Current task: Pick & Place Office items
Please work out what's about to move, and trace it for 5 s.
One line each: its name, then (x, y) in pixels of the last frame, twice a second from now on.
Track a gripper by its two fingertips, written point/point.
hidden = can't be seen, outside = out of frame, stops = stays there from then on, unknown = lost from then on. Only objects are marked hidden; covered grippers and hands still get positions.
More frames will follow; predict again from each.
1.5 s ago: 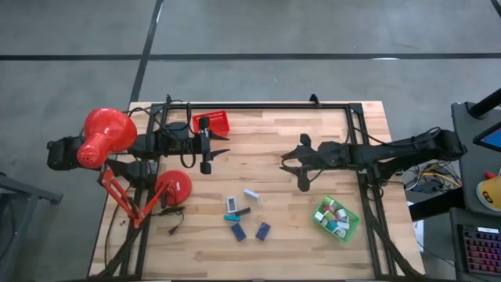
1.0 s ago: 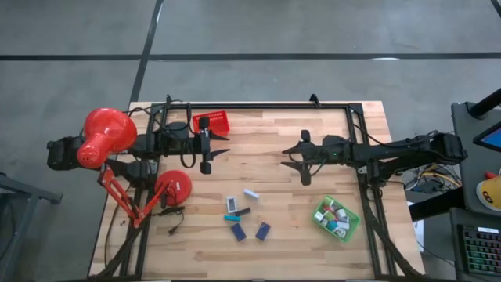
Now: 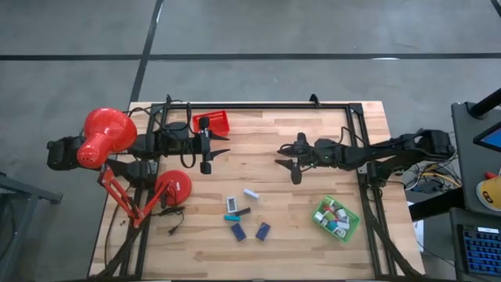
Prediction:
robot's left gripper: (230, 140)/(230, 149) (230, 140)/(230, 149) (229, 140)/(230, 149) (229, 140)/(230, 149) (229, 140)/(230, 149) (229, 140)/(230, 149) (232, 154)/(232, 162) (239, 160)/(239, 167) (248, 166)/(247, 176) (250, 185)/(246, 195) (251, 187)/(248, 197)
robot's right gripper: (275, 160)/(277, 152) (274, 158)/(276, 150) (289, 152)/(290, 142) (289, 148)/(288, 138) (288, 145)/(287, 134) stops

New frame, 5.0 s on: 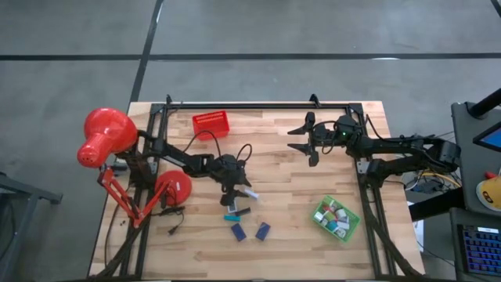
white eraser: (251, 193) (253, 183) (254, 172) (252, 159) (233, 139) (225, 134) (217, 130) (210, 128) (210, 131) (210, 132) hidden
robot's left gripper: (251, 187)/(248, 197) (251, 188)/(249, 193) (251, 187)/(251, 189) (251, 156)/(252, 159) (231, 139)/(232, 141) (217, 126)/(220, 128) (209, 125)/(211, 127) (206, 131)/(208, 133) (206, 131)/(210, 135) (211, 125)/(215, 129) (230, 150)/(231, 157)

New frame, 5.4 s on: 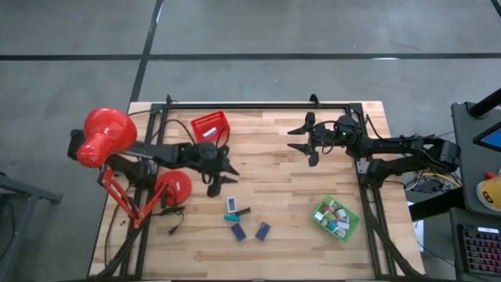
robot's left gripper: (239, 175)/(238, 182) (240, 194)/(239, 201) (243, 210)/(241, 216) (246, 213)/(244, 220) (246, 209)/(245, 216) (246, 206)/(245, 213) (246, 205)/(246, 213) (244, 201)/(245, 208) (243, 203)/(244, 210) stops

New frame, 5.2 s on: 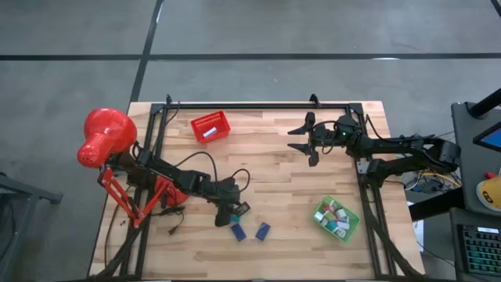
black eraser: (242, 209) (242, 209) (242, 209) (238, 200) (235, 191) (232, 182) stops
robot's left gripper: (241, 205)/(240, 213) (243, 209)/(240, 217) (241, 207)/(240, 214) (242, 199)/(242, 206) (234, 185)/(234, 193) (233, 168)/(235, 175) (231, 176)/(235, 182) (229, 176)/(233, 182) (226, 175)/(231, 182) stops

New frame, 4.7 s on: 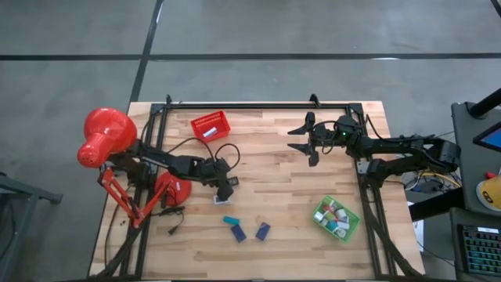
black eraser: (231, 182) (231, 182) (232, 183) (233, 183) (234, 183) (234, 183) (234, 183) (234, 183) (234, 183) (235, 181) (236, 169)
robot's left gripper: (227, 178)/(232, 186) (228, 178)/(232, 185) (228, 179)/(232, 185) (229, 179)/(232, 183) (231, 178)/(234, 185) (233, 176)/(237, 188) (232, 178)/(236, 190) (232, 177)/(236, 189) (232, 178)/(235, 187) (233, 179)/(235, 186) (236, 164)/(239, 171)

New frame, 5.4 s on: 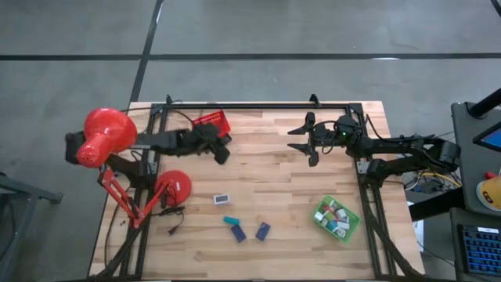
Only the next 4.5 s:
black eraser: (225, 141) (216, 133) (207, 125) (206, 127) hidden hidden (204, 131) stops
robot's left gripper: (221, 138)/(227, 143) (206, 124)/(212, 128) (203, 128)/(209, 132) (204, 128)/(211, 133) (205, 124)/(213, 130) (220, 134)/(225, 144) (226, 172)/(225, 185) (222, 190)/(222, 203) (217, 193)/(217, 205) (218, 192)/(218, 204)

